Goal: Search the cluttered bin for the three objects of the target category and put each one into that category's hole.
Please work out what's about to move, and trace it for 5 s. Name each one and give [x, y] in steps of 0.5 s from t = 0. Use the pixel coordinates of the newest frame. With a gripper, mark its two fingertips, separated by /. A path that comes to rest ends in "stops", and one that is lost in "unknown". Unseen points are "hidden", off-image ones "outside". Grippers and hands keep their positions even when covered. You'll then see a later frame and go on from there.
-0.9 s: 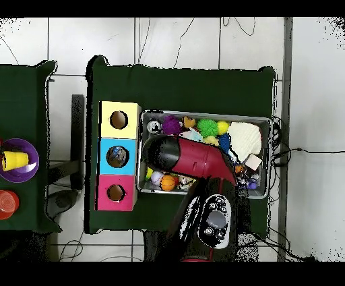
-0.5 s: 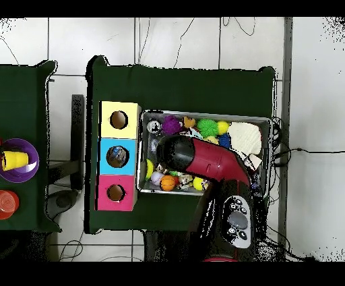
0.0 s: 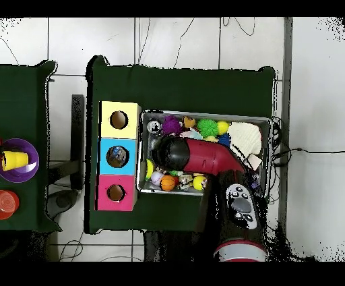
purple bowl: [17, 160] [17, 160] [17, 160] [17, 160] [17, 160] [17, 160] [34, 161] hidden hidden hidden hidden
yellow cup: [15, 160] [15, 160] [15, 160] [15, 160] [15, 160] [16, 159] [34, 170] [31, 172] [22, 168] [15, 162] [13, 161]
gripper: [176, 140]/[182, 150] [161, 137]/[169, 144] [155, 137]/[164, 143] [153, 145]/[162, 150] [155, 147]/[164, 152] [153, 146]/[162, 151] [147, 141]/[156, 146] [147, 136]/[156, 142] [151, 136]/[160, 142] [155, 140]/[164, 145] [158, 140]/[166, 146]

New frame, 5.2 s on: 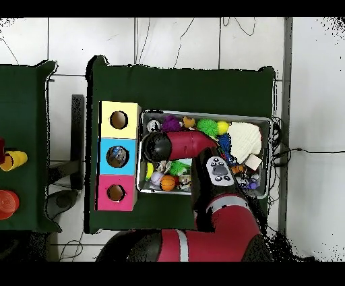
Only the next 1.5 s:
gripper: [158, 140]/[166, 146] [155, 136]/[163, 142] [156, 134]/[163, 141] [164, 133]/[172, 140]

